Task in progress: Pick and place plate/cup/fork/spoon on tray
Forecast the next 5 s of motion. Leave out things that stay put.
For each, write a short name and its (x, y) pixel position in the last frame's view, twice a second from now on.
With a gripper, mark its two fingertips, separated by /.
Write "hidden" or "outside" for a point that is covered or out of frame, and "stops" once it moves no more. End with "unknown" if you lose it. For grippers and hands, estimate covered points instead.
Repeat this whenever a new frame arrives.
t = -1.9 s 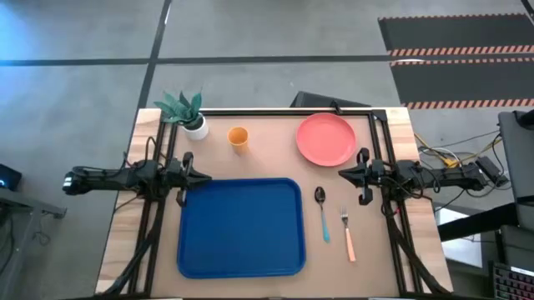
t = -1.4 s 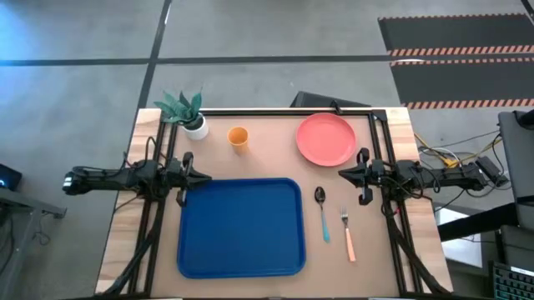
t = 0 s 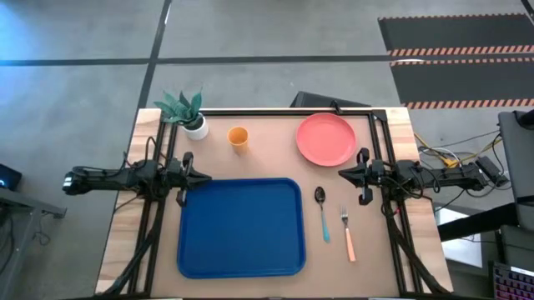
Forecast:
robot's left gripper: (212, 180)/(212, 180) (212, 180)/(212, 180) (205, 172)/(205, 172) (193, 155)/(193, 155) (194, 139)/(195, 142) (194, 136)/(195, 140) (194, 136)/(194, 140) (202, 138)/(203, 141) (223, 139)/(226, 144) (235, 125)/(240, 134) (231, 121)/(237, 129)
robot's right gripper: (337, 174)/(337, 174) (338, 174)/(338, 174) (358, 155)/(358, 155) (366, 143)/(366, 143) (363, 137)/(363, 134) (350, 130)/(352, 125) (350, 133)/(355, 129) (349, 137)/(353, 134) (339, 132)/(343, 129) (337, 132)/(340, 128) (333, 129)/(336, 124)

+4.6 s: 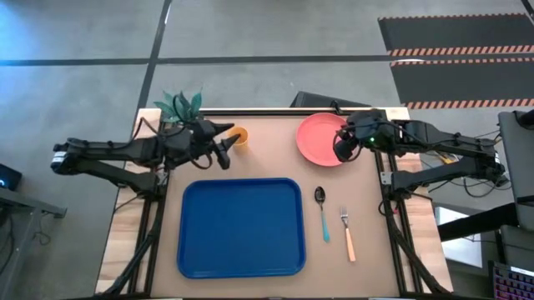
robot's left gripper: (234, 123)/(239, 132) (231, 121)/(237, 129) (236, 132)/(242, 140) (236, 139)/(240, 147) (238, 137)/(242, 145) (239, 138)/(242, 146) (239, 142)/(240, 143) (227, 151)/(227, 151) (206, 187)/(206, 187) (212, 207)/(212, 207) (211, 205)/(211, 205)
robot's right gripper: (336, 131)/(340, 127) (333, 129)/(336, 124) (329, 134)/(332, 129) (330, 128)/(332, 124) (330, 127)/(333, 123) (330, 127)/(333, 123) (330, 127)/(333, 122) (330, 127)/(333, 122) (328, 125)/(331, 120) (321, 128)/(324, 123) (317, 130)/(320, 125)

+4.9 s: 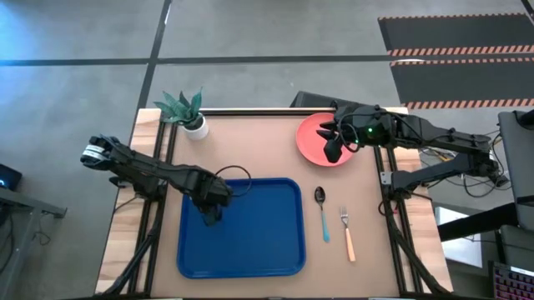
pink plate: (326, 139) (326, 139) (326, 139) (326, 139) (326, 139) (326, 139) (326, 139) (326, 137) (318, 137) (300, 162) (279, 193)
robot's left gripper: (210, 205)/(210, 205) (212, 206)/(213, 207) (225, 197)/(228, 204) (234, 144)/(239, 152) (218, 120)/(225, 127) (217, 123)/(225, 130) (218, 124)/(225, 130) (219, 125)/(226, 132) (219, 126)/(226, 133) (211, 120)/(218, 127) (199, 121)/(207, 128)
robot's right gripper: (317, 130)/(320, 125) (319, 129)/(321, 125) (319, 130)/(322, 126) (330, 152)/(334, 146) (312, 165)/(316, 158) (305, 164)/(308, 158) (303, 162)/(305, 156) (304, 161)/(306, 156) (302, 156)/(302, 156) (302, 162)/(302, 162) (282, 215)/(282, 215)

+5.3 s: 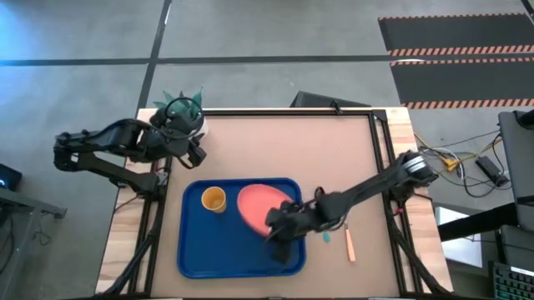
orange cup: (214, 200) (214, 200) (214, 200) (214, 200) (214, 200) (214, 200) (217, 194) (221, 187) (227, 175) (230, 168) (230, 168)
pink plate: (266, 211) (261, 226) (254, 233) (247, 235) (248, 234) (248, 234) (252, 228) (256, 219) (261, 206) (264, 198) (264, 198)
blue tray: (241, 227) (241, 227) (241, 227) (241, 227) (241, 227) (241, 227) (245, 222) (249, 214) (255, 202) (259, 195) (259, 195)
robot's left gripper: (195, 125)/(202, 132) (194, 127)/(200, 135) (200, 134)/(205, 142) (201, 135)/(207, 143) (202, 135)/(207, 143) (201, 135)/(207, 143) (201, 135)/(207, 143) (203, 137)/(209, 144) (205, 144)/(211, 150) (203, 148)/(209, 154) (197, 162)/(197, 162)
robot's right gripper: (267, 239)/(267, 239) (259, 263)/(259, 263) (249, 271)/(249, 271) (246, 272)/(246, 266) (257, 247)/(258, 240) (260, 203)/(260, 203) (272, 191)/(272, 191) (279, 174)/(279, 173) (285, 152)/(285, 152) (283, 151)/(283, 151) (287, 137)/(287, 137)

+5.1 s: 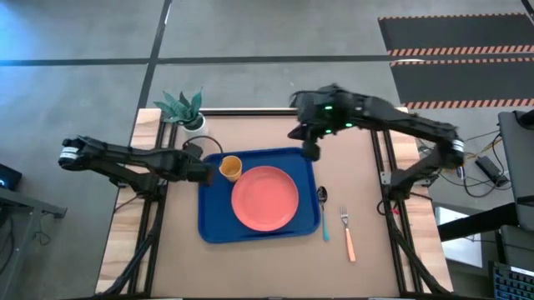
robot's left gripper: (200, 164)/(200, 165) (205, 170)/(205, 170) (206, 176)/(206, 176) (200, 176)/(200, 176) (202, 171)/(202, 171) (200, 168)/(200, 168) (217, 173)/(217, 173) (214, 169)/(214, 169) (206, 163)/(206, 163) (207, 164)/(207, 164) (209, 167)/(209, 167)
robot's right gripper: (291, 134)/(291, 134) (302, 130)/(302, 130) (290, 135)/(290, 134) (289, 133)/(289, 133) (292, 133)/(292, 133) (280, 136)/(280, 136) (275, 117)/(275, 117) (279, 117)/(279, 117) (283, 148)/(283, 148) (271, 163)/(271, 162) (283, 160)/(283, 160)

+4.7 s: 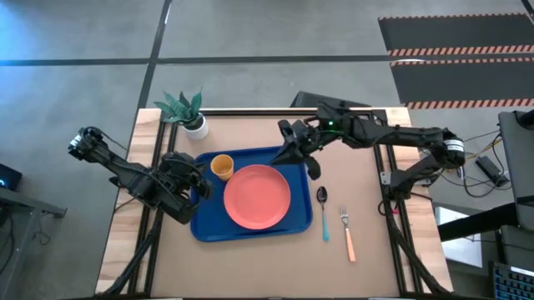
robot's right gripper: (276, 161)/(276, 161) (283, 162)/(283, 162) (275, 164)/(275, 164) (273, 160)/(273, 160) (276, 158)/(276, 158) (284, 130)/(283, 130) (296, 116)/(298, 108) (296, 114)/(299, 105) (299, 109)/(302, 100) (297, 113)/(300, 104) (291, 120)/(294, 112)

